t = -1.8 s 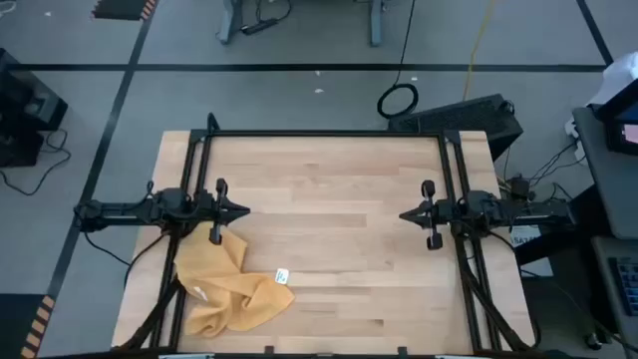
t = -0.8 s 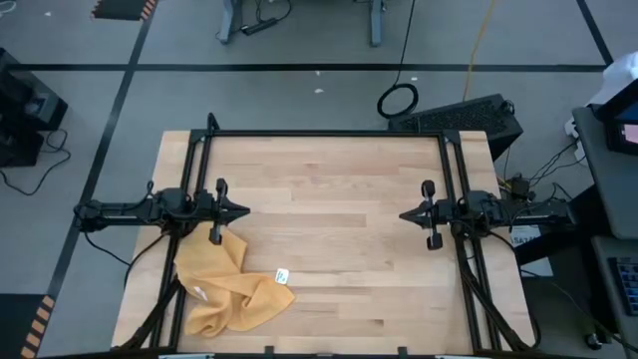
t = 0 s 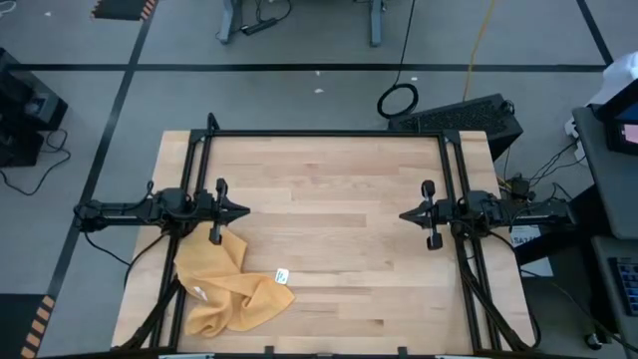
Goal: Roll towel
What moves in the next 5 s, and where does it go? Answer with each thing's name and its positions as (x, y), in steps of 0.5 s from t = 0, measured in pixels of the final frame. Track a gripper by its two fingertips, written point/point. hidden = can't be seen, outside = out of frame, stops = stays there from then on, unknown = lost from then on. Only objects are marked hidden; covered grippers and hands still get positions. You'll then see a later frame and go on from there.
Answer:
robot's left gripper: (250, 211)/(250, 213) (250, 211)/(250, 213) (250, 211)/(250, 213) (250, 211)/(250, 213) (250, 211)/(250, 213) (250, 204)/(249, 205) (256, 194)/(256, 195) (279, 237)/(279, 238) (269, 252)/(271, 264) (263, 265)/(264, 280) (263, 275)/(263, 280)

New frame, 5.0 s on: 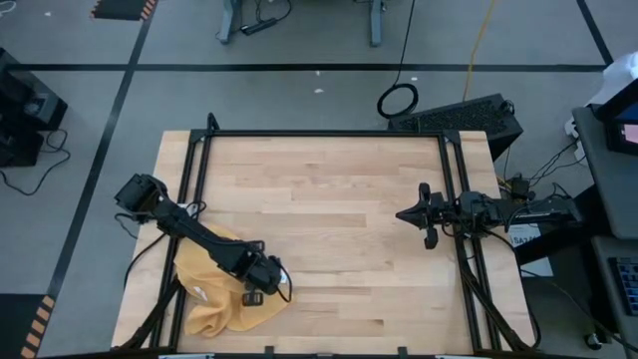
orange towel: (224, 283) (241, 272) (261, 259) (278, 248) (283, 245) (284, 245) (285, 245) (296, 245) (304, 246) (306, 249) (309, 256)
robot's left gripper: (263, 275)/(263, 280) (280, 258)/(280, 258) (314, 221)/(314, 222) (320, 208)/(321, 209) (326, 207)/(326, 207) (326, 208)/(326, 209) (326, 211)/(326, 212) (313, 228)/(316, 241) (286, 242)/(291, 254) (283, 251)/(284, 252) (293, 233)/(293, 234)
robot's right gripper: (396, 216)/(396, 216) (397, 213)/(397, 213) (393, 219)/(393, 218) (385, 224)/(385, 217) (376, 226)/(376, 214) (349, 233)/(350, 218) (341, 220)/(341, 219) (353, 208)/(353, 208) (361, 203)/(361, 203) (362, 205)/(362, 205) (376, 189)/(376, 189)

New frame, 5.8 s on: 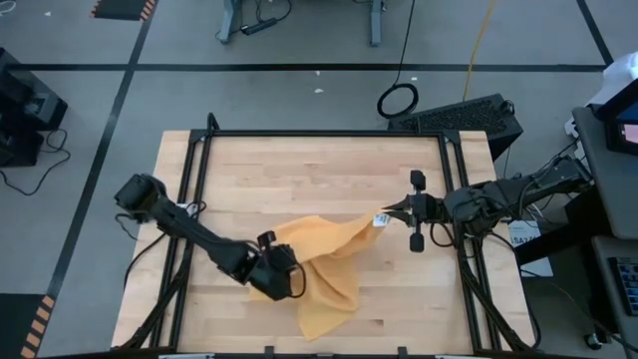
orange towel: (314, 267) (312, 268) (312, 269) (312, 269) (312, 269) (312, 263) (308, 233) (319, 240) (331, 242) (328, 217) (327, 207)
robot's left gripper: (291, 256)/(295, 267) (286, 261)/(290, 272) (288, 263)/(289, 267) (288, 257)/(291, 265) (289, 259)/(289, 260) (287, 212)/(287, 212) (259, 158)/(259, 158) (288, 236)/(288, 236) (272, 121)/(272, 121) (262, 127)/(262, 128) (284, 110)/(284, 110)
robot's right gripper: (382, 210)/(382, 210) (379, 213)/(379, 213) (375, 216)/(375, 216) (375, 216)/(375, 216) (376, 216)/(376, 216) (380, 194)/(380, 194) (385, 167)/(385, 167) (394, 204)/(394, 204) (405, 150)/(405, 150) (391, 135)/(391, 135) (398, 127)/(398, 127)

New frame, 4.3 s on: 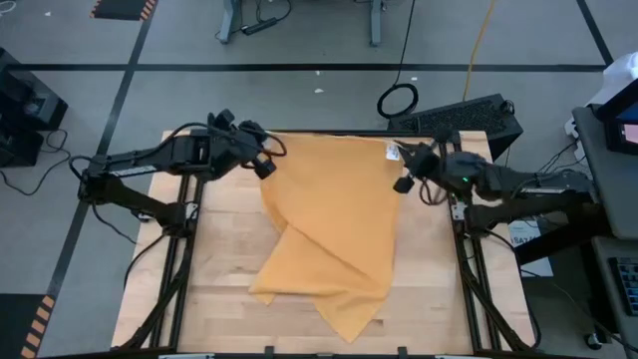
orange towel: (330, 225) (326, 209) (328, 206) (331, 209) (335, 213) (334, 216) (331, 220) (330, 224) stops
robot's left gripper: (264, 131)/(264, 131) (271, 103)/(272, 104) (279, 117)/(280, 119) (269, 180)/(275, 189) (269, 247)/(275, 256) (270, 272)/(274, 278) (270, 273)/(270, 273) (282, 280)/(283, 288) (281, 236)/(285, 247) (287, 184)/(291, 194) (273, 192)/(278, 200)
robot's right gripper: (394, 141)/(394, 141) (396, 124)/(396, 124) (396, 133)/(396, 133) (389, 134)/(389, 134) (388, 136)/(388, 136) (386, 138)/(386, 138) (388, 142)/(388, 142) (389, 147)/(389, 147) (387, 153)/(387, 153) (384, 158)/(384, 158) (386, 163)/(386, 163)

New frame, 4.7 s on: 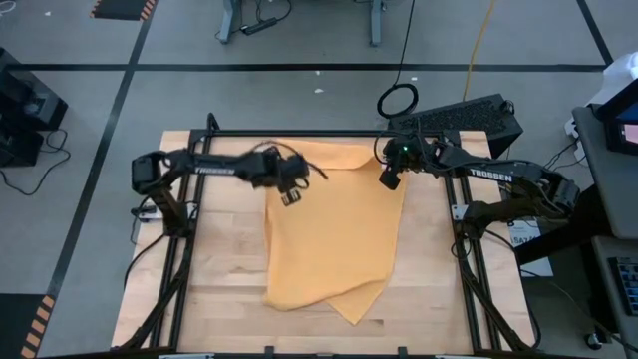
orange towel: (331, 225) (327, 225) (323, 225) (322, 224) (321, 224) (319, 223) (319, 222) (319, 222) (315, 223) (305, 224) (305, 224)
robot's left gripper: (285, 171)/(290, 180) (267, 200)/(272, 208) (263, 194)/(269, 202) (255, 221)/(259, 230) (259, 235)/(261, 245) (245, 234)/(247, 244) (253, 241)/(253, 247) (252, 240)/(252, 245) (225, 233)/(226, 238) (253, 247)/(253, 253) (300, 286)/(298, 293)

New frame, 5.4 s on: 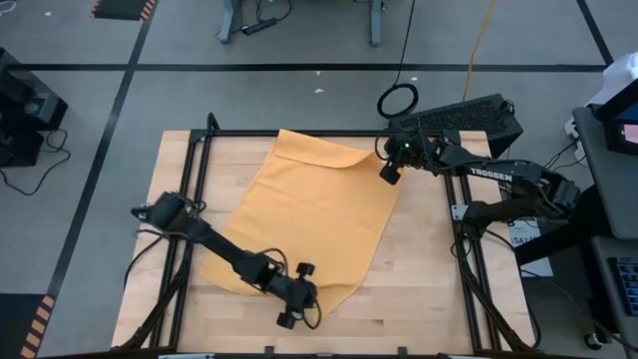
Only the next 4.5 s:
orange towel: (305, 224) (312, 224) (316, 225) stops
robot's left gripper: (315, 301)/(313, 307) (356, 296)/(354, 303) (343, 291)/(341, 297) (349, 307)/(346, 313) (375, 313)/(372, 319) (340, 247)/(338, 253) (284, 167)/(285, 174) (278, 158)/(280, 168) (276, 157)/(277, 165) (277, 159)/(277, 160)
robot's right gripper: (386, 151)/(386, 151) (382, 144)/(382, 144) (380, 143)/(380, 143) (380, 144)/(380, 144) (380, 147)/(380, 147) (374, 158)/(374, 158) (385, 159)/(385, 159) (386, 160)/(386, 160) (386, 161)/(386, 161) (383, 165)/(383, 165)

